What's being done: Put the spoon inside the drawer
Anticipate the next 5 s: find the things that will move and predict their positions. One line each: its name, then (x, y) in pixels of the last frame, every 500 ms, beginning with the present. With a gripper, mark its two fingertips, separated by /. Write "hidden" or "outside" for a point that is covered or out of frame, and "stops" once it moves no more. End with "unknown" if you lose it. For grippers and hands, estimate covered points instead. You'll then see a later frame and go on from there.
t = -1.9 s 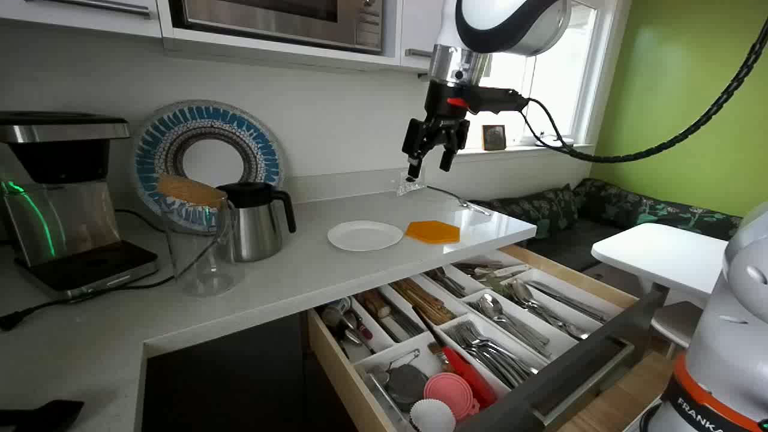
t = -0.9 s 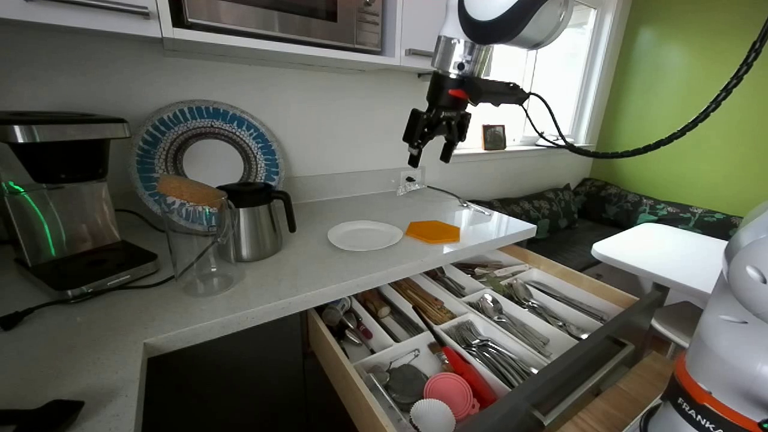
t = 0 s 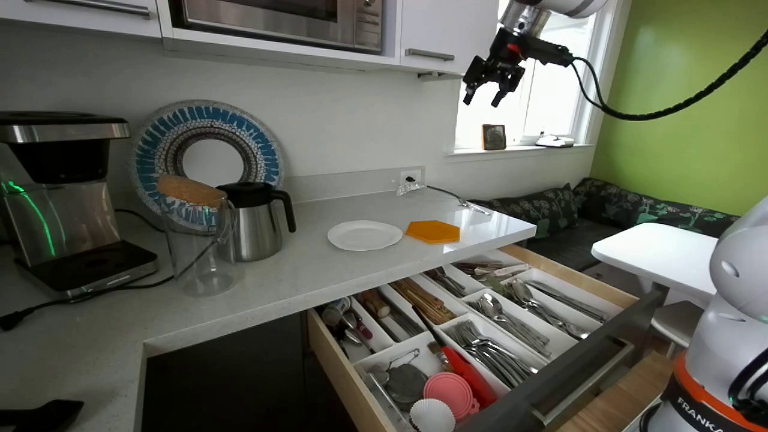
gripper: (493, 107)/(468, 106) (514, 121)/(493, 122) (525, 132)/(504, 135) (526, 133)/(505, 136) (521, 147)/(502, 149) (521, 167)/(503, 170) (512, 185)/(496, 189) (497, 193)/(481, 197) (492, 199)/(477, 203) stops

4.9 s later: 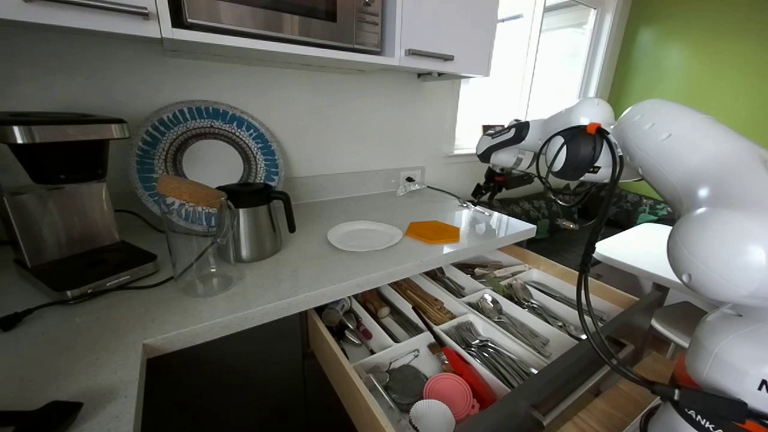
silver spoon: (474, 206) (474, 206) (474, 206) (476, 207) (477, 207) (481, 208) (493, 208) (493, 209) (495, 210) (509, 215) (524, 232)
gripper: (489, 201)/(475, 206) (483, 203)/(470, 208) (482, 202)/(471, 206) (479, 207)/(471, 209) (475, 208)/(474, 209) (481, 209)/(480, 209) (492, 208)/(491, 208) (489, 207)/(488, 207) (496, 210)/(494, 211) (509, 215)/(507, 216) (521, 225)/(519, 226)

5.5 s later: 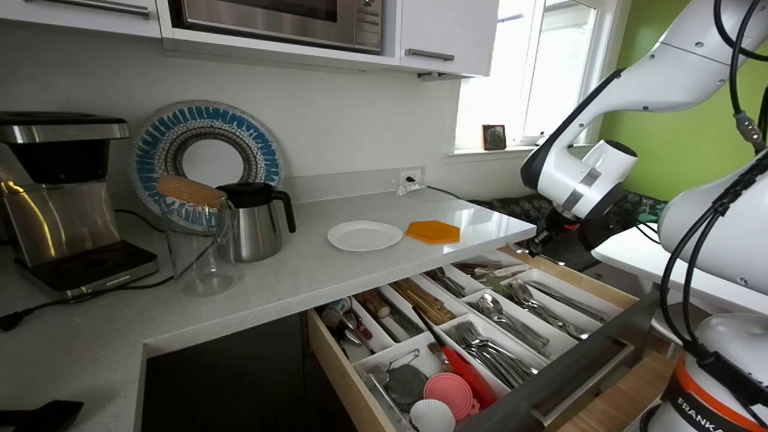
silver spoon: (538, 254) (541, 261) (530, 271) (525, 280) (510, 284) (477, 283) (462, 283) stops
gripper: (533, 256)/(531, 257) (534, 262)/(533, 263) (525, 271)/(524, 273) (519, 281)/(518, 283) (505, 284)/(504, 285) (473, 284)/(472, 285) (460, 283)/(459, 284) (459, 283)/(457, 285) (463, 280)/(455, 290) (471, 281)/(459, 293) (491, 280)/(478, 293)

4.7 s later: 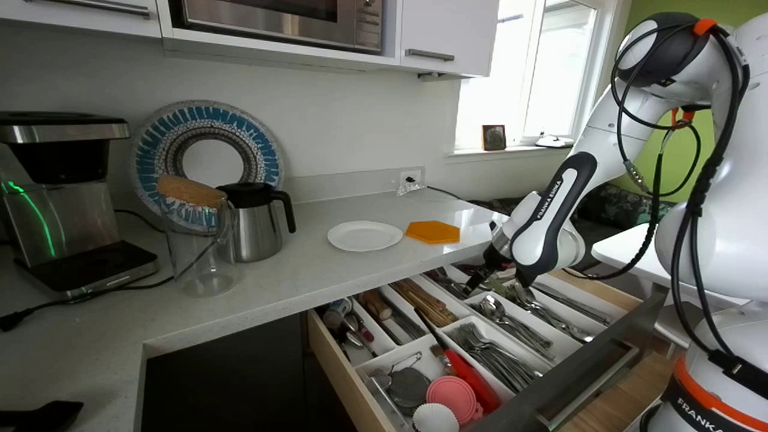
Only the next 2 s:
gripper: (478, 281)/(465, 293) (495, 281)/(482, 294) (509, 276)/(494, 289) (520, 262)/(502, 274) (529, 265)/(510, 277)

